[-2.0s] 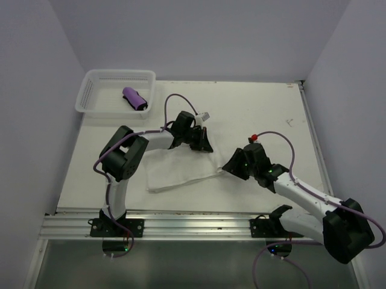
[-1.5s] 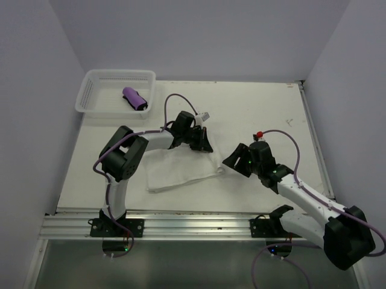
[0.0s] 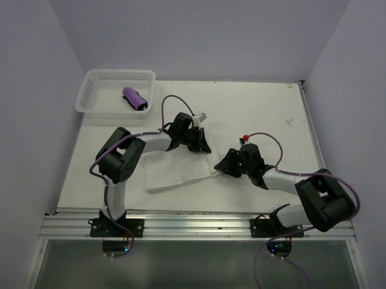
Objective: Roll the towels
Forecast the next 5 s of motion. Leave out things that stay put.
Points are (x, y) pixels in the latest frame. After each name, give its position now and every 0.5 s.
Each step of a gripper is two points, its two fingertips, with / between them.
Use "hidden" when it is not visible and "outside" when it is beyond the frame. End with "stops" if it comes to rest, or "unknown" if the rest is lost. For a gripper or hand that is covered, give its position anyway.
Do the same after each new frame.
white towel: (180, 165) (180, 164) (183, 165) (185, 166) (186, 166) (188, 167) (188, 170) stops
robot's left gripper: (210, 151)/(210, 151) (210, 151)/(210, 151) (209, 146)/(210, 146) (208, 143)/(209, 143) (209, 133)/(210, 133) (211, 133)/(211, 133) (213, 146)/(213, 146) (212, 151)/(212, 151) stops
robot's right gripper: (215, 168)/(221, 170) (216, 169)/(217, 169) (222, 169)/(223, 169) (227, 169)/(228, 168) (225, 169)/(226, 168) (219, 170)/(219, 170) (217, 172)/(217, 171) (216, 172)/(217, 171) (217, 175)/(221, 168) (218, 171)/(230, 165) (220, 167)/(234, 167)

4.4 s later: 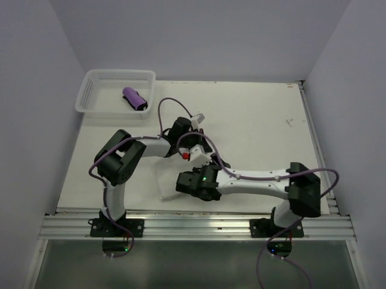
white towel: (188, 172) (188, 172) (187, 172) (187, 172) (185, 171) (184, 172) (183, 174) (181, 178) stops
robot's left gripper: (211, 151)/(211, 151) (211, 151)/(211, 151) (211, 151)/(211, 151) (211, 151)/(211, 151) (212, 150)/(212, 150) (211, 150)/(211, 150) (210, 143)/(210, 143) (203, 156)/(203, 156) stops
robot's right gripper: (218, 171)/(228, 164) (220, 168)/(233, 167) (218, 163)/(229, 166) (217, 171)/(227, 173) (219, 173)/(220, 173) (215, 174)/(216, 173) (205, 178)/(206, 177) (204, 179)/(204, 178) (204, 181)/(205, 178) (201, 181)/(208, 174) (203, 172)/(215, 167)

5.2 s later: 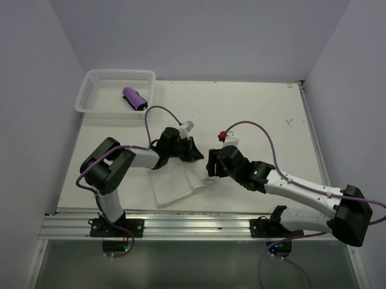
white towel: (179, 179) (178, 179) (175, 179) (173, 178) (174, 177) (174, 177) (173, 182) (173, 184) stops
robot's left gripper: (203, 157)/(203, 157) (202, 158)/(202, 158) (202, 158)/(202, 158) (199, 157)/(199, 157) (195, 142)/(195, 142) (195, 141)/(195, 141) (194, 156)/(194, 156) (191, 159)/(191, 159) (189, 159)/(189, 159) (184, 159)/(184, 159) (183, 159)/(183, 159)
robot's right gripper: (207, 167)/(219, 165) (200, 175)/(212, 175) (197, 178)/(205, 178) (197, 179)/(203, 178) (201, 179)/(206, 177) (194, 182)/(198, 178) (193, 185)/(195, 182) (192, 186)/(194, 183) (192, 187)/(194, 181) (193, 184)/(199, 176) (202, 182)/(213, 175)

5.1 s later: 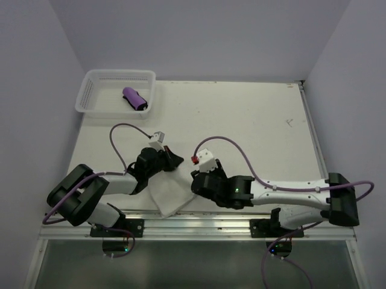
white towel: (173, 187) (172, 188) (170, 188) (169, 186) (174, 182) (180, 181) (186, 180) (190, 180) (193, 181) (196, 182) (198, 182)
robot's left gripper: (182, 159)/(182, 159) (181, 159)/(181, 159) (181, 160)/(181, 160) (180, 160)/(180, 160) (177, 146)/(179, 145) (179, 146)/(181, 146) (188, 147)/(189, 147) (198, 154)/(199, 154) (198, 158)/(199, 158) stops
robot's right gripper: (201, 179)/(213, 172) (189, 174)/(201, 172) (184, 186)/(194, 183) (182, 188)/(186, 186) (193, 182)/(197, 180) (199, 176)/(202, 173) (202, 178)/(203, 175) (201, 180)/(203, 176) (204, 183)/(207, 176) (208, 184)/(212, 177) (203, 178)/(213, 170)

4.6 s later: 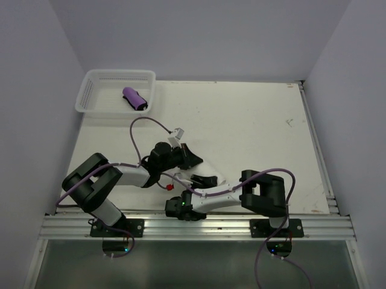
robot's left gripper: (201, 160)/(201, 160) (200, 160)/(200, 160) (199, 160)/(199, 160) (199, 160)/(199, 160) (196, 162)/(196, 162) (193, 162)/(193, 162) (193, 158)/(193, 158) (191, 149)/(191, 149) (193, 151)/(193, 151) (195, 154)/(195, 154) (195, 155)/(195, 155)
robot's right gripper: (210, 185)/(214, 176) (203, 178)/(213, 171) (212, 167)/(226, 162) (210, 175)/(224, 172) (202, 182)/(214, 179) (199, 183)/(204, 182) (202, 181)/(207, 179) (202, 180)/(207, 177) (200, 179)/(204, 175) (200, 180)/(204, 176) (199, 182)/(207, 175)

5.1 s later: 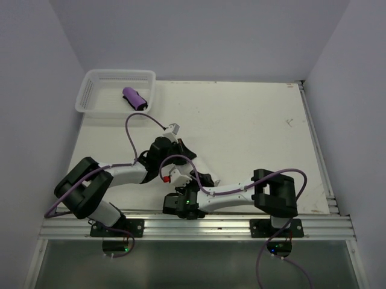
white towel: (197, 178) (197, 178) (197, 179) (195, 180) (193, 181) (189, 179) (183, 176) (179, 173) (179, 170) stops
robot's left gripper: (195, 155)/(195, 155) (195, 155)/(195, 155) (194, 157)/(194, 157) (192, 159)/(192, 159) (192, 160)/(192, 160) (189, 159)/(191, 159) (159, 150)/(174, 146) (142, 141)/(161, 136) (153, 151)/(170, 146) (158, 155)/(172, 147) (161, 163)/(174, 153)
robot's right gripper: (199, 183)/(208, 174) (202, 182)/(214, 173) (202, 169)/(222, 162) (190, 180)/(206, 173) (190, 188)/(205, 179) (190, 188)/(201, 180) (188, 186)/(198, 177) (184, 184)/(194, 175) (182, 180)/(192, 172) (178, 178)/(189, 172) (176, 176)/(187, 170)

